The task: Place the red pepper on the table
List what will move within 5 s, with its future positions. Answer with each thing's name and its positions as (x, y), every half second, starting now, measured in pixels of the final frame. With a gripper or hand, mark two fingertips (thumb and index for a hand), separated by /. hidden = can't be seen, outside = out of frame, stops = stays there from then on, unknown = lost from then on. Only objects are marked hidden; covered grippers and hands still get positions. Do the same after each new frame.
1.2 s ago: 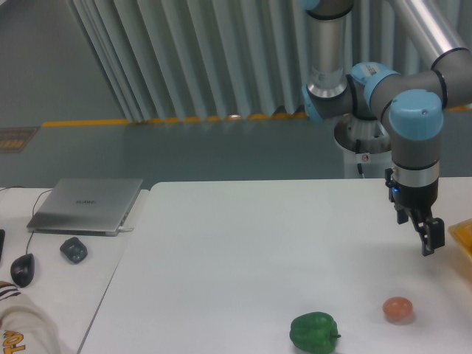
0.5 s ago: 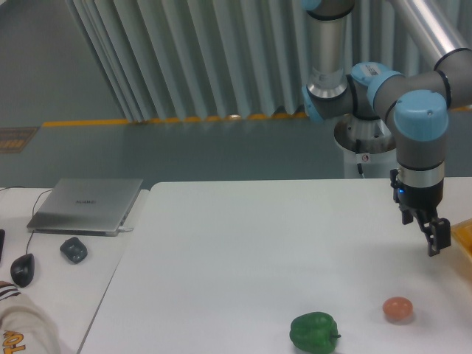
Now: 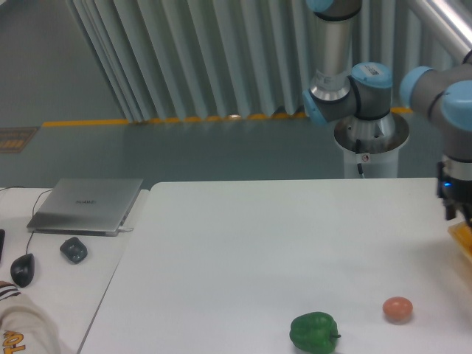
human hand: outside outside outside (4, 256)/(11, 252) (12, 252)/(23, 249) stops
gripper: outside/(447, 219) outside outside outside outside outside outside outside outside outside outside/(468, 233)

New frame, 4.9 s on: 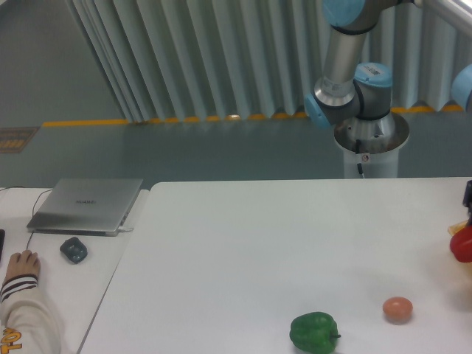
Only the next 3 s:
red bell pepper: (469, 244) (426, 247) (388, 249) (375, 255) (363, 260) stops
gripper: outside (444, 248)/(431, 234) (404, 251)/(392, 238) (379, 255)/(369, 241) (377, 263)/(367, 249) (386, 269)/(365, 239) (390, 274)/(367, 245)

